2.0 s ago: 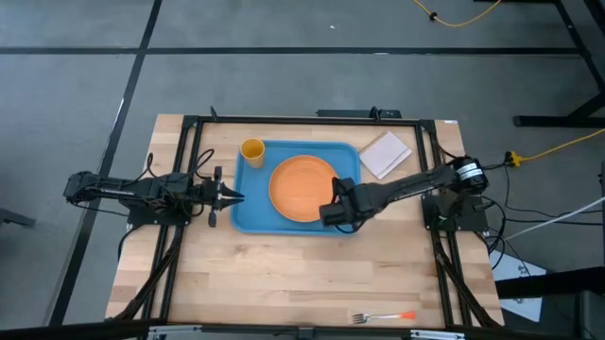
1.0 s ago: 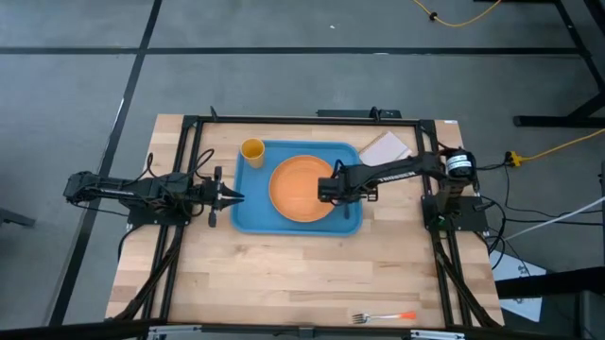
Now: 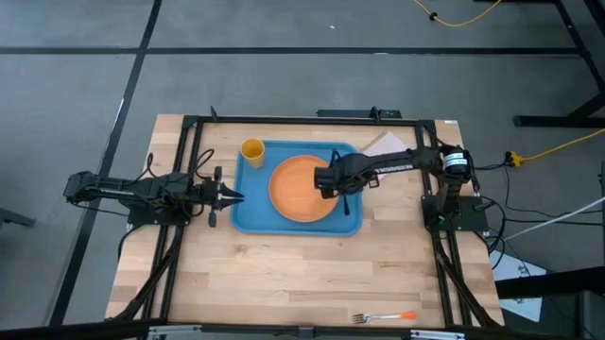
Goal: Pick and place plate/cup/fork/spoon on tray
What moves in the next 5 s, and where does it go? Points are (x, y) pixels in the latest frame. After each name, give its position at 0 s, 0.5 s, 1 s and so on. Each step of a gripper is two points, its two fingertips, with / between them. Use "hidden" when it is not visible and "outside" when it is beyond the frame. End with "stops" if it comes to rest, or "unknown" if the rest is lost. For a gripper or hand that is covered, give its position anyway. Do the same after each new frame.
fork with orange handle: (384, 317) (384, 317) (384, 317) (384, 317) hidden hidden hidden hidden hidden (310, 264) (266, 225)
robot's right gripper: (346, 189)/(350, 188) (337, 251)/(340, 249) (354, 320)/(356, 316) outside (374, 337)/(376, 333) (379, 325)/(379, 320) (379, 321)/(379, 317) (377, 319)/(377, 316) (355, 291)/(355, 291) (308, 252)/(309, 252) (264, 217)/(264, 217)

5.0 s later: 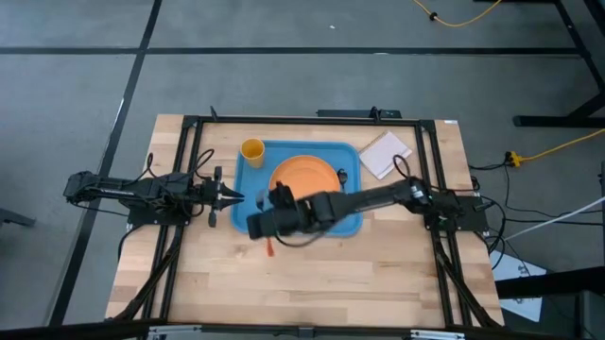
fork with orange handle: (266, 225) (258, 196) stops
robot's right gripper: (264, 217)/(264, 217) (256, 190)/(256, 190) (259, 195)/(259, 195) (257, 188)/(258, 188) (257, 187)/(258, 187) (257, 186)/(259, 186) (259, 186)/(260, 186) (260, 188)/(263, 188) (254, 189)/(258, 188) (239, 184)/(243, 181) (265, 204)/(266, 199)

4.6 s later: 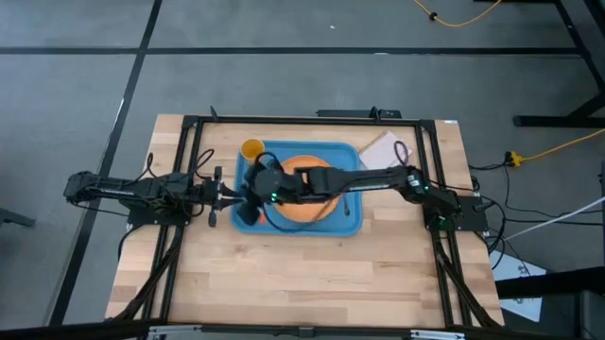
robot's right gripper: (239, 190)/(241, 186) (274, 206)/(275, 201) (302, 212)/(302, 209) (349, 203)/(348, 200) (377, 204)/(376, 201) (385, 202)/(384, 200) (391, 201)/(390, 198) (402, 196)/(402, 193) (400, 188)/(400, 187) (394, 201)/(394, 200) (380, 199)/(380, 199)

